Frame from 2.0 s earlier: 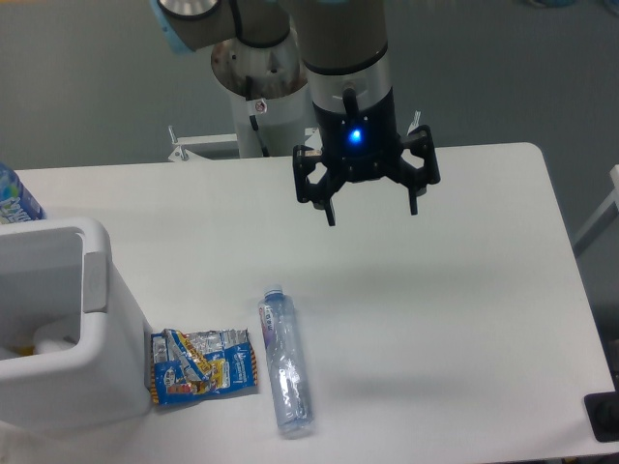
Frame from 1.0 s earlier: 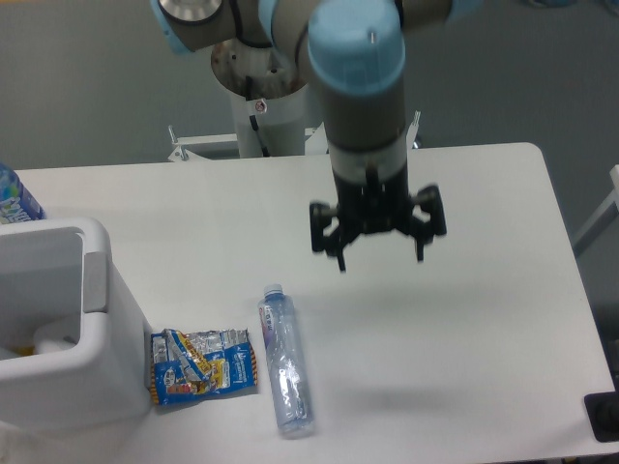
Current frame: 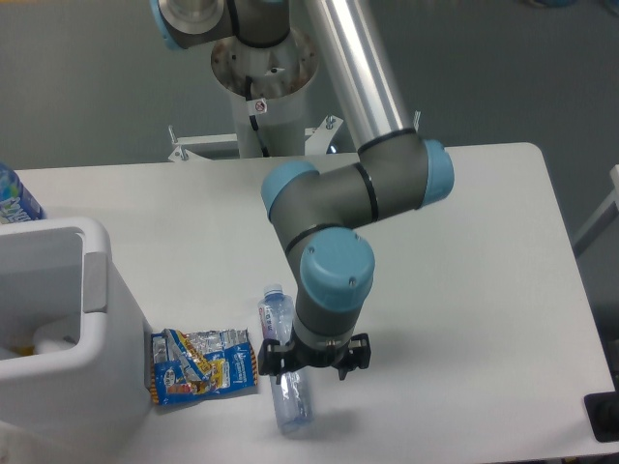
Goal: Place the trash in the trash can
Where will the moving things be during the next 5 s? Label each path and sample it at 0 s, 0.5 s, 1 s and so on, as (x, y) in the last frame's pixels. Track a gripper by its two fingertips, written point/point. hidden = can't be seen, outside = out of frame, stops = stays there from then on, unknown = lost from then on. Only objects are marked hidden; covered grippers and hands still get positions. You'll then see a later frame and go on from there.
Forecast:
clear plastic bottle: (286, 362) (286, 362) (286, 362) (287, 362) (289, 362) (291, 359) (306, 374) (303, 376) (238, 338) (120, 301) (23, 311)
gripper: (338, 375)/(280, 378) (324, 393)/(267, 397) (326, 404)/(271, 409) (321, 407)/(267, 412) (313, 409)/(279, 413) (317, 409)/(285, 412) (343, 418)/(305, 423) (363, 429)/(315, 442) (294, 384)/(236, 394) (149, 334)/(81, 336) (8, 351)/outside

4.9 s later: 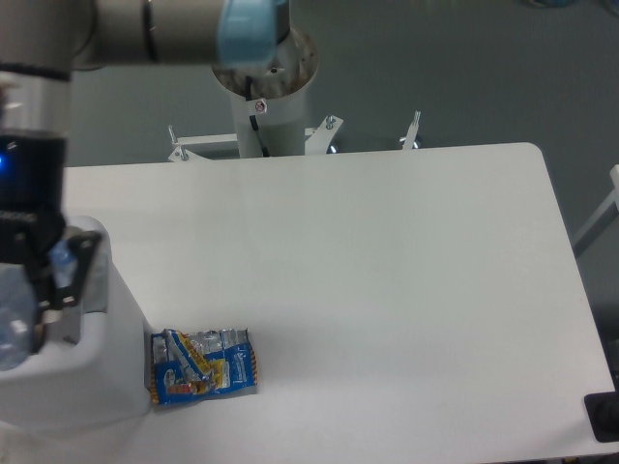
clear plastic bottle: (23, 304) (21, 334) (41, 334) stops
gripper: (39, 345)/outside outside (88, 349)/outside (274, 310)/(205, 328) (299, 334)/(241, 348) (275, 348)/(221, 351) (272, 367)/(219, 368) (265, 368)/(212, 369) (259, 368)/(207, 369) (256, 369)/(209, 370) (249, 369)/(211, 369)

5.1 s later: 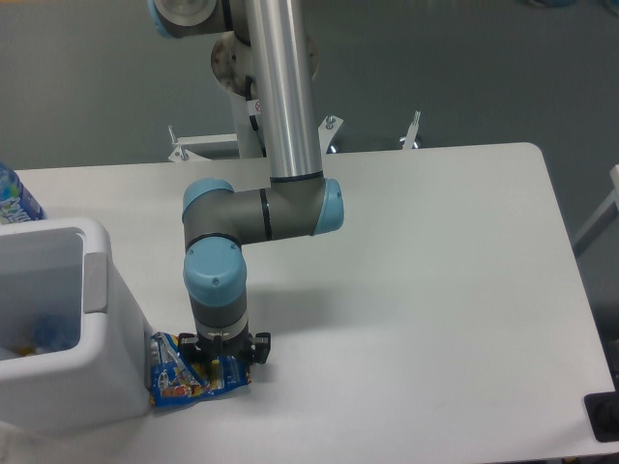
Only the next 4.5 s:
blue snack wrapper: (198, 368) (192, 369) (188, 368) (207, 375) (241, 356) (201, 290) (33, 249) (3, 232) (22, 284) (41, 336)
gripper: (248, 369)/(210, 369) (240, 367)/(213, 368) (229, 364)/(222, 365) (228, 350)/(228, 350) (275, 303)/(275, 303) (228, 233)/(228, 233) (73, 195)/(73, 195) outside (52, 247)/(19, 235) (87, 223)/(15, 211)

